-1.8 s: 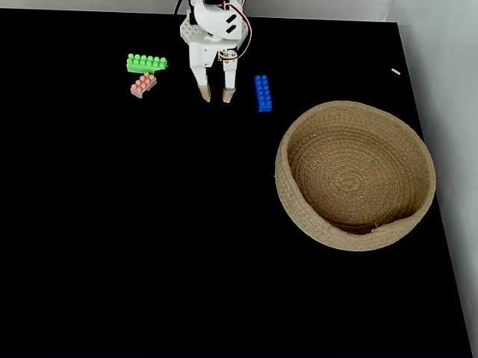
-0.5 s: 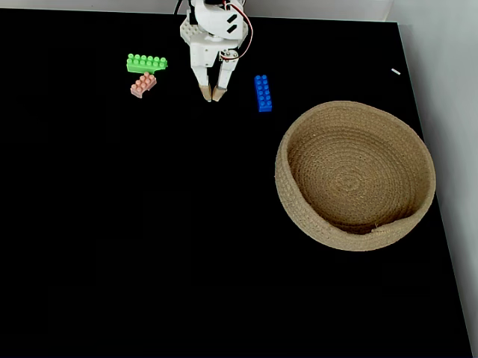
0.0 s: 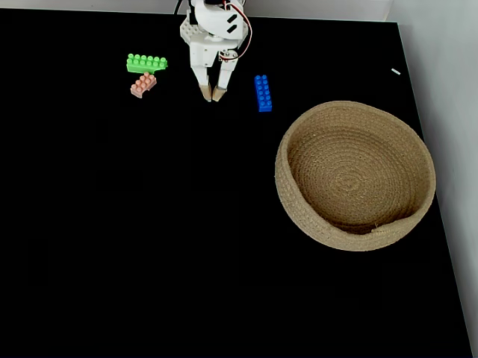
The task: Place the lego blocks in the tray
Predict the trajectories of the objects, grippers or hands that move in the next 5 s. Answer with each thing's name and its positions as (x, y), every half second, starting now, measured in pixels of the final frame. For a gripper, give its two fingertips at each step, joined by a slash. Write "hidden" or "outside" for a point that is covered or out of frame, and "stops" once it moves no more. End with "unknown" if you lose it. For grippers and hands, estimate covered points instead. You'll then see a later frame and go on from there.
blue lego block: (263, 93) (263, 93) (263, 93) (263, 93) (263, 93) (263, 93) (263, 93) (257, 94) (274, 89) (308, 129) (324, 180)
white robot gripper: (209, 101)/(216, 101) (214, 98)/(239, 98) (228, 93)/(264, 93) (237, 88)/(274, 87) (240, 92)/(276, 90) (242, 97)/(276, 95) (242, 101)/(274, 98) (248, 102)/(267, 103) (264, 98)/(286, 98) (298, 137)/(320, 139) (292, 142)/(347, 137)

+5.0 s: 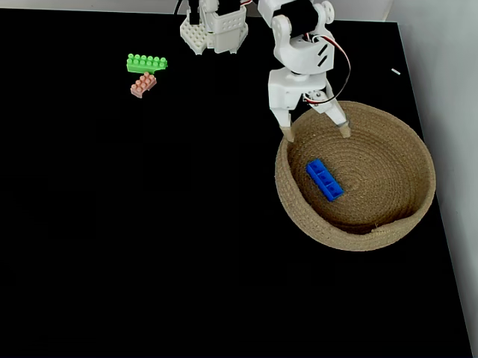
pink lego block: (143, 85) (143, 85) (143, 85) (143, 85) (143, 85) (143, 85) (142, 85) (165, 98) (240, 128) (302, 158) (297, 179)
white robot gripper: (292, 142)/(347, 137) (199, 105)/(247, 116) (135, 75)/(176, 94) (128, 69)/(167, 87) (128, 76)/(163, 94) (131, 82)/(158, 98) (134, 85)/(152, 98) (157, 101)/(174, 110) (229, 135)/(252, 137) (295, 153)/(330, 146) (238, 140)/(288, 143)

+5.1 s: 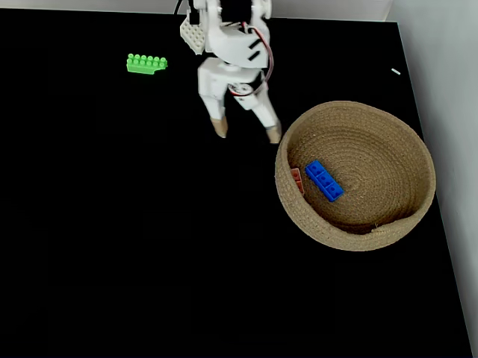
green lego block: (146, 64) (146, 64) (146, 64) (146, 64) (146, 64) (146, 64) (146, 62) (135, 62) (199, 128) (286, 183) (320, 205)
white robot gripper: (223, 137)/(275, 143) (119, 77)/(137, 108) (130, 52)/(134, 87) (141, 46)/(144, 81) (146, 49)/(146, 81) (148, 52)/(147, 82) (147, 55)/(144, 75) (135, 55)/(134, 75) (196, 123)/(217, 139) (274, 160)/(316, 157) (236, 156)/(260, 151)

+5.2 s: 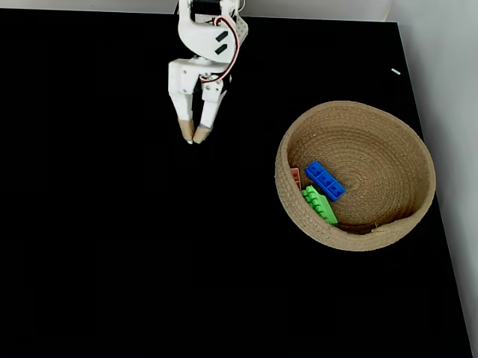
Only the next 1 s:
white robot gripper: (190, 142)/(196, 143) (198, 125)/(205, 126) (206, 108)/(213, 108)

